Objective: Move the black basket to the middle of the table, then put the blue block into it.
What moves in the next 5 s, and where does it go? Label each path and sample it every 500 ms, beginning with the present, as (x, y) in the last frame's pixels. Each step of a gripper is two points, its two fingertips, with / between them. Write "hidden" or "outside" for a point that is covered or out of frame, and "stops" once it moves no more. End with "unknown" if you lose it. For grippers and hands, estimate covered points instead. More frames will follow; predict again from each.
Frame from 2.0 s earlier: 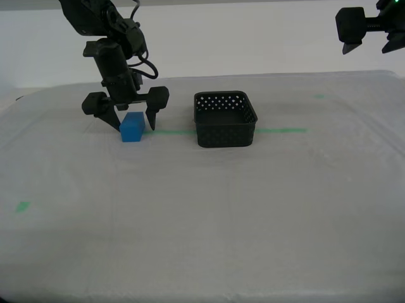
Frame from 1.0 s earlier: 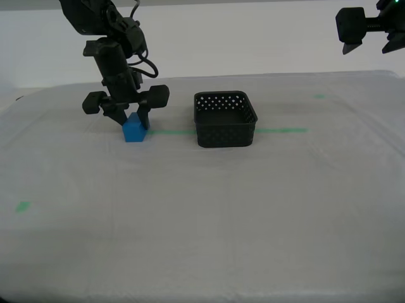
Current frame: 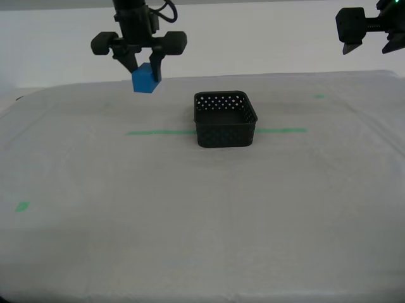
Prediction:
blue block: (146, 78) (187, 77) (210, 79) (216, 79) (218, 89) (221, 107) (223, 119) stops
left gripper: (137, 78)/(158, 81) (177, 77)/(198, 81) (202, 76)/(221, 83) (208, 75)/(227, 83) (206, 75)/(228, 84) (203, 76)/(229, 87) (193, 75)/(224, 86) (168, 68)/(202, 75) (143, 60)/(179, 64) (104, 43)/(143, 44) (80, 50)/(120, 51)

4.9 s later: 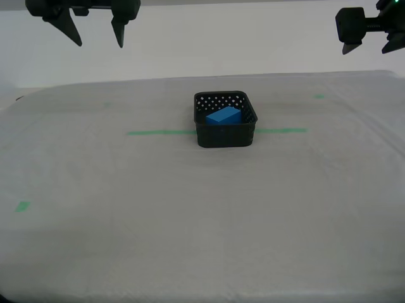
left gripper: (81, 46)/(121, 47) (77, 63)/(116, 62) (79, 58)/(117, 58) (79, 55)/(117, 55) stops

